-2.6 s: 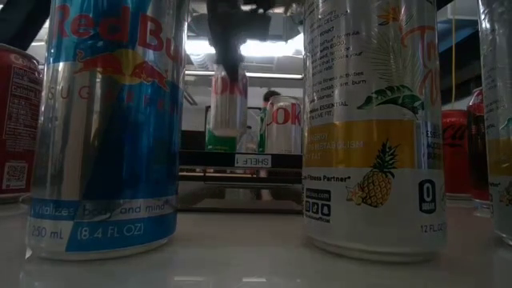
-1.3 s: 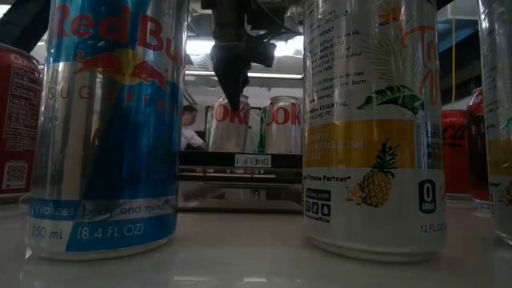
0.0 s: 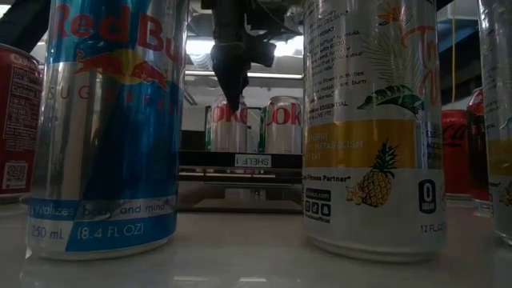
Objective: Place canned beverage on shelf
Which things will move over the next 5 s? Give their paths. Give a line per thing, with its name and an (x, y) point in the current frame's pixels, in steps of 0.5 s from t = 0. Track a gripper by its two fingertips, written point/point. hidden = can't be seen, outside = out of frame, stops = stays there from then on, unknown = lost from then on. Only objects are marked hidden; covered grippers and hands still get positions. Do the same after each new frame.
left gripper: (234, 113)/(232, 110) (240, 106)/(235, 102) (246, 99)/(238, 94) (252, 58)/(242, 56) (232, 30)/(219, 26) (219, 14)/(204, 10) outside outside outside outside outside

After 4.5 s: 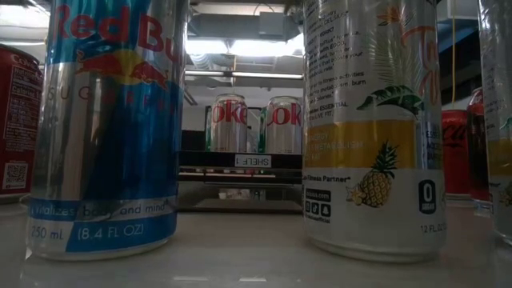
red Coca-Cola Zero can: hidden hidden hidden hidden hidden (177, 90) (194, 98) (205, 106) (209, 113) stops
left gripper: outside outside outside outside outside (172, 68)/(178, 66) (191, 77)/(195, 74) (202, 87)/(207, 84) (205, 99)/(212, 93) (201, 101)/(216, 93) (198, 101)/(222, 90)

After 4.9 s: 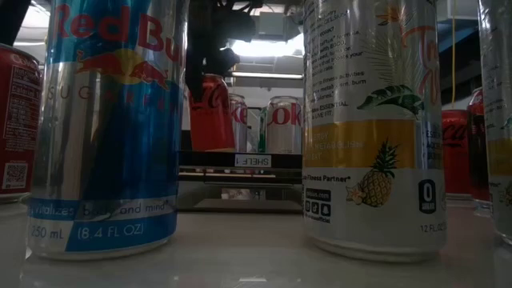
red Coca-Cola Zero can: (210, 113) (218, 111) (216, 113) (214, 115) (217, 116) (219, 117) stops
left gripper: (197, 102)/(219, 91) (201, 99)/(232, 83) (198, 102)/(231, 86) (196, 106)/(230, 90) (200, 107)/(234, 91) (202, 107)/(236, 91) (204, 108)/(237, 92) (205, 108)/(239, 92) (205, 104)/(239, 91) (210, 80)/(238, 78) (180, 38)/(217, 39)

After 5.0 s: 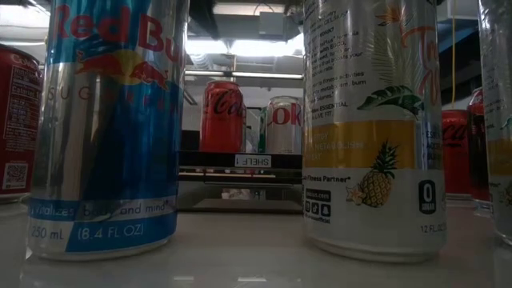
red Coca-Cola Zero can: (451, 154) (451, 154) (451, 154) (451, 154) (451, 154) (451, 154) (451, 154) (451, 154) (451, 154) (451, 154) (447, 143)
right gripper: outside outside (428, 96)/(470, 96) (427, 110)/(476, 108) (426, 119)/(479, 118) (426, 126)/(480, 124) (426, 130)/(478, 130) (426, 132)/(476, 131) (426, 132)/(475, 131) (426, 131)/(474, 130) (401, 107)/(447, 107)

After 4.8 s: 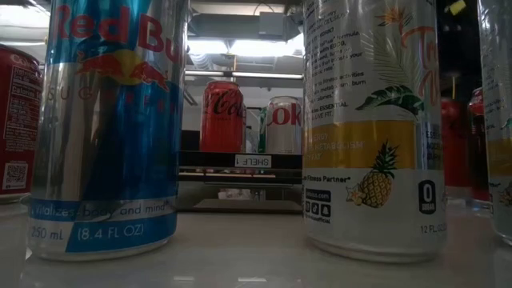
red Coca-Cola Zero can: (447, 143) hidden hidden (302, 106) (291, 116) (288, 118) (288, 118) (290, 118) (294, 118) (297, 118) (300, 119)
right gripper: (420, 120)/(468, 118) (372, 88)/(416, 90) (331, 83)/(369, 88) (303, 88)/(334, 93) (296, 100)/(322, 104) (294, 103)/(319, 106) (294, 103)/(319, 106) (296, 104)/(320, 106) (299, 105)/(323, 106) stops

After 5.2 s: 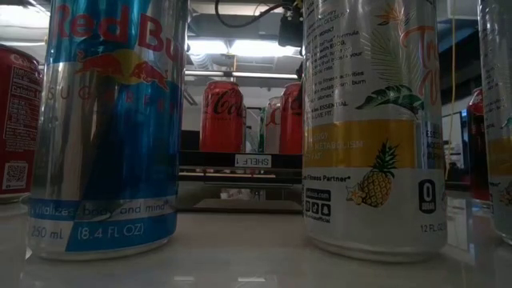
red Coca-Cola Zero can: (301, 120) (301, 120) (301, 120) (301, 120) (301, 120) (301, 120) (301, 120) (285, 119) stops
right gripper: (302, 105)/(326, 106) (300, 101)/(329, 102) (299, 81)/(337, 83) (325, 63)/(362, 67) (356, 68)/(388, 70) (348, 96)/(368, 98) (330, 114)/(348, 114) (312, 109)/(330, 109) (310, 108)/(328, 108) (319, 108)/(337, 108) (324, 108)/(342, 108)

